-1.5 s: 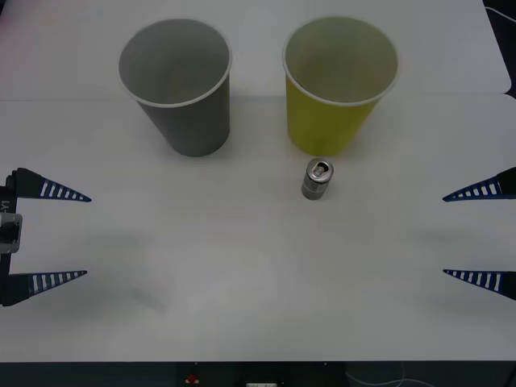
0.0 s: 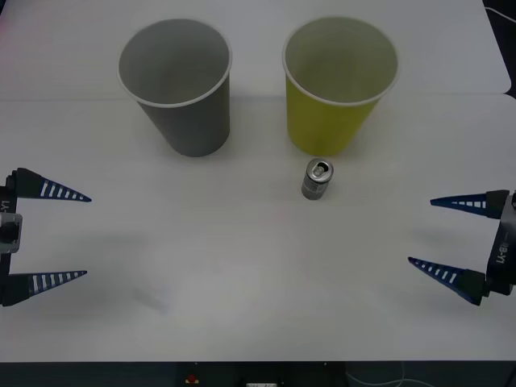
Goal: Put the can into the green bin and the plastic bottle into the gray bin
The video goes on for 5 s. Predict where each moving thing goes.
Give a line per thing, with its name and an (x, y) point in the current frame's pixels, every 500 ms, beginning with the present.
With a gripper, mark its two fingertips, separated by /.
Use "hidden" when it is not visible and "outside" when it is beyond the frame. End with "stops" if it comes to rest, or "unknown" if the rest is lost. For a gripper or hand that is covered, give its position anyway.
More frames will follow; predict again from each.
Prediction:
small black and silver can: (318, 179) (318, 179) (318, 179) (318, 179) (318, 179) (318, 179) (317, 179) (313, 182) (317, 185) (322, 187) (351, 189)
robot's right gripper: (406, 257)/(424, 204) (387, 250)/(408, 204) (365, 238)/(387, 198) (339, 222)/(363, 188) (311, 206)/(338, 175) (286, 197)/(316, 167) (277, 191)/(308, 162) (287, 179)/(296, 171) (290, 176)/(292, 174) (296, 182)/(298, 180) (322, 196)/(323, 194)

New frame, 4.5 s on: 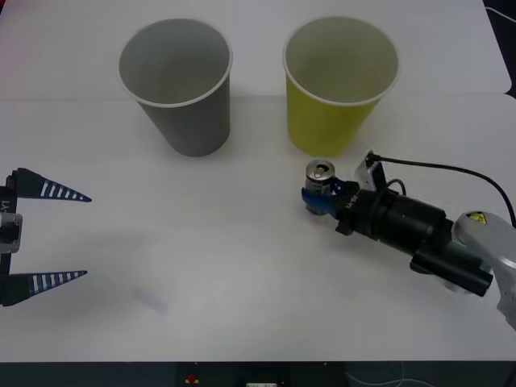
small black and silver can: (320, 187) (349, 189) (377, 191) (417, 178) (437, 136) (421, 84) (384, 49) (347, 34) (343, 36) hidden (324, 94)
robot's right gripper: (295, 182)/(297, 180) (320, 195)/(322, 193) (350, 197)/(352, 195) (387, 179)/(389, 177) (410, 144)/(412, 143) (389, 92)/(391, 92) (357, 55)/(359, 54) (322, 44)/(324, 43) (313, 47)/(330, 40) (316, 49)/(350, 31) (368, 73)/(392, 45)

